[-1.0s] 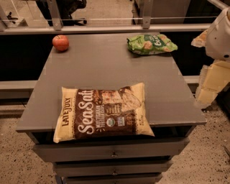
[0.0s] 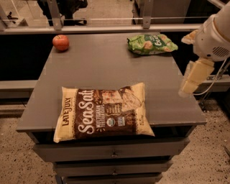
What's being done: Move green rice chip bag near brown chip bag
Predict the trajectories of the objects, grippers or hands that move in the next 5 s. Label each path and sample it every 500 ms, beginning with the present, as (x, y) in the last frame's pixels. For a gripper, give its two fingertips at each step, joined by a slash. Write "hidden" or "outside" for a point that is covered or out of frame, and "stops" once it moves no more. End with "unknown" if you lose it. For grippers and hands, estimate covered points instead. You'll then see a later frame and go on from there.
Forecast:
green rice chip bag: (151, 45) (151, 45) (151, 45) (151, 45) (151, 45) (151, 45) (151, 45) (151, 44) (152, 42) (150, 46) (148, 56)
robot gripper with yellow fingers: (183, 95)/(182, 40) (169, 76)/(175, 29) (158, 59)/(170, 19) (153, 57)/(166, 24) (148, 55)/(162, 28) (145, 53)/(158, 33) (146, 52)/(154, 37) (147, 49)/(151, 39) (150, 43)/(151, 37) (149, 47)/(149, 41) (148, 55)/(148, 46)

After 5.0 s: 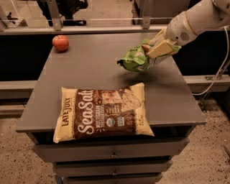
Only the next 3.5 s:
green rice chip bag: (148, 56) (141, 66) (137, 71) (136, 73) (137, 75) (138, 77) stops
robot gripper with yellow fingers: (148, 55)/(148, 46) (141, 66)/(141, 56) (138, 71)/(138, 61) (136, 73)/(136, 63) (138, 79)/(138, 56) (144, 84)/(145, 46) (157, 78)/(159, 39) (165, 74)/(168, 33)

